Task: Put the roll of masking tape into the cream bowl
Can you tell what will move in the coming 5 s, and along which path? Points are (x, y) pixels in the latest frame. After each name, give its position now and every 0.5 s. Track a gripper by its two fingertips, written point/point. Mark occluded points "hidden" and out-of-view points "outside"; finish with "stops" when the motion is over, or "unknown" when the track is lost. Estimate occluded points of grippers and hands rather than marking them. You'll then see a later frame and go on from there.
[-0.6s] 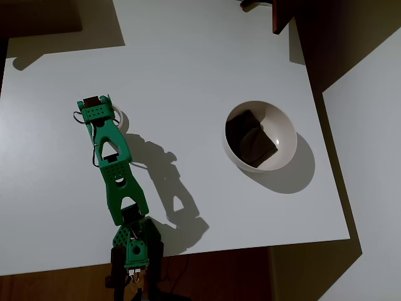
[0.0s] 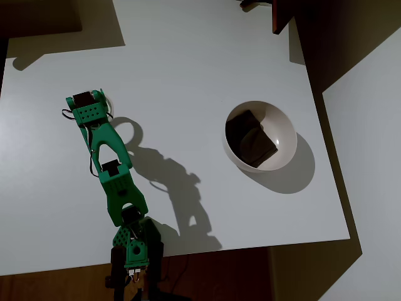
roll of masking tape: (98, 108) (145, 108) (191, 107) (248, 114) (272, 119) (264, 130) (256, 136) stops
gripper: (93, 125)/(93, 123) (108, 113)/(109, 110) (168, 122)/(169, 120) (240, 127)/(242, 125) (260, 130)/(262, 129) (253, 138)/(255, 136) (257, 137)/(257, 137) (217, 110)/(217, 110) (130, 115)/(130, 115) (126, 144)/(126, 144) (129, 159)/(129, 159)

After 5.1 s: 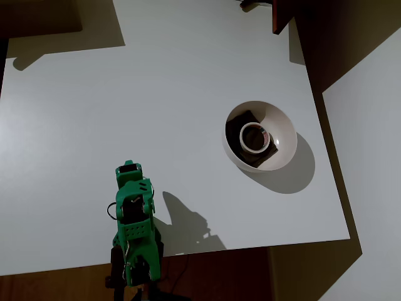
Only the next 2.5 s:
gripper: (130, 162)/(130, 162) (132, 173)/(132, 173) (134, 179)/(134, 179) stops

